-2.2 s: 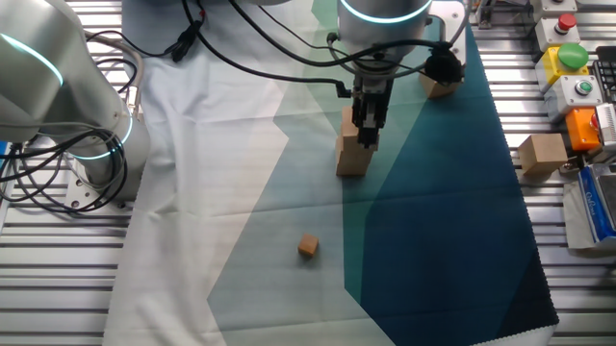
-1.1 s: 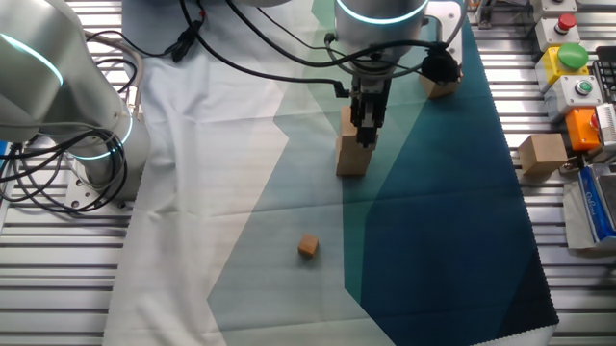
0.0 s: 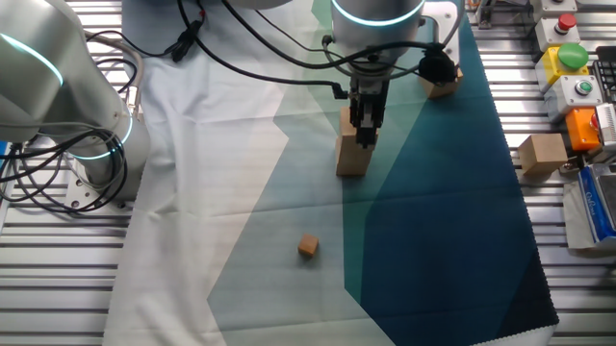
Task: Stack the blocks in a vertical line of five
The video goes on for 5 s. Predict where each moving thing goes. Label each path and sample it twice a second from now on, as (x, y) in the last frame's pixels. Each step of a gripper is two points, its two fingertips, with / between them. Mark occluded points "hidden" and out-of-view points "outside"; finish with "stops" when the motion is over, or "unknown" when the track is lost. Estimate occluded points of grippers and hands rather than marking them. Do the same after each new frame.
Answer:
gripper: (366, 110)/(365, 139) (367, 111)/(366, 141) (368, 101)/(368, 142) (380, 82)/(382, 134) (407, 71)/(414, 113) (428, 58)/(442, 95) (439, 57)/(451, 85) (435, 61)/(449, 86) (435, 61)/(450, 85) (435, 61)/(451, 85) (452, 52)/(472, 85)

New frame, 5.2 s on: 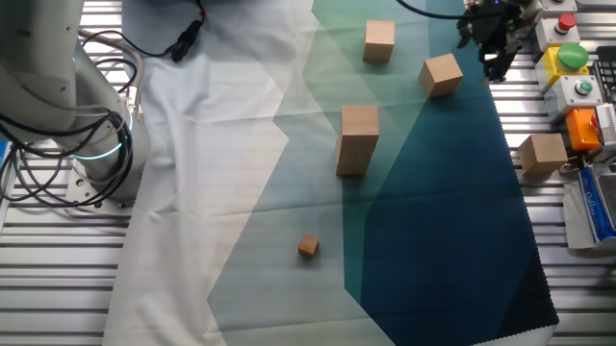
large wooden cube: (441, 76) (441, 76) (441, 76) (441, 76) (441, 76) (441, 76) (442, 75) (445, 73) (448, 70) (441, 71) (419, 79)
gripper: (460, 50)/(480, 83) (456, 50)/(474, 82) (450, 49)/(465, 81) (445, 52)/(459, 83) (442, 55)/(455, 85) (439, 59)/(452, 89) (439, 61)/(450, 88) (441, 63)/(449, 84) (448, 55)/(456, 77) (442, 55)/(451, 80) (420, 61)/(428, 88)

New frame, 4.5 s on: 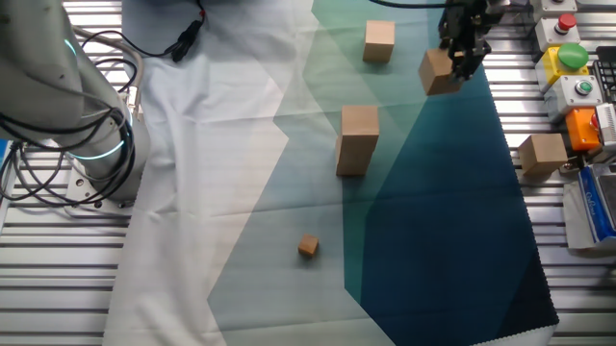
large wooden cube: (441, 71) (419, 79) (397, 82) (380, 80) (372, 90) (364, 104) stops
gripper: (442, 55)/(451, 80) (420, 61)/(428, 88) (398, 61)/(405, 90) (379, 60)/(386, 89) (374, 70)/(381, 100) (363, 83)/(369, 114) (363, 86)/(366, 116) (368, 93)/(369, 124) stops

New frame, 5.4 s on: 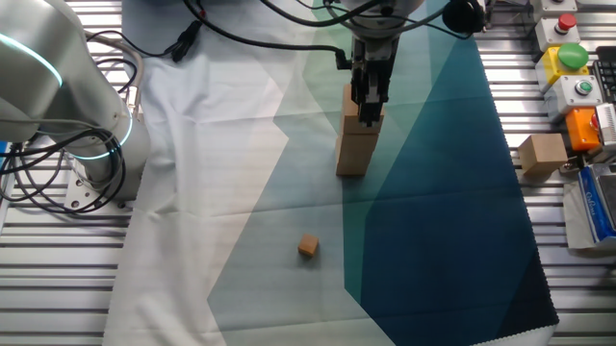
gripper: (365, 89)/(366, 119) (366, 90)/(367, 120) (364, 90)/(366, 120) (363, 90)/(364, 120) (364, 90)/(366, 120) (363, 91)/(367, 121) (375, 78)/(384, 121) (401, 52)/(413, 106) (429, 33)/(442, 83) (435, 26)/(446, 61) (429, 21)/(441, 54)

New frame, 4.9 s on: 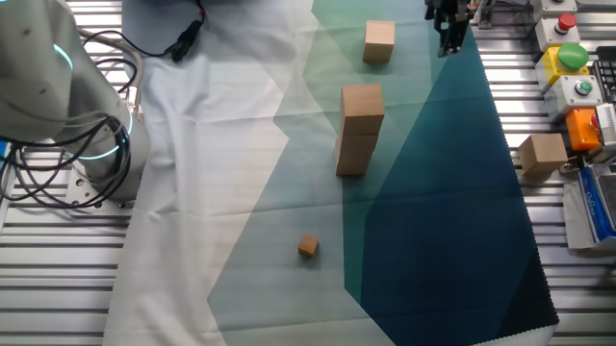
gripper: (429, 21)/(441, 54) (428, 22)/(441, 54) (425, 22)/(444, 53) (423, 21)/(443, 52) (406, 12)/(421, 44) (396, 6)/(405, 40) (393, 1)/(397, 34) (395, 3)/(398, 35) (392, 11)/(395, 43) (388, 14)/(391, 45) (386, 17)/(388, 48)

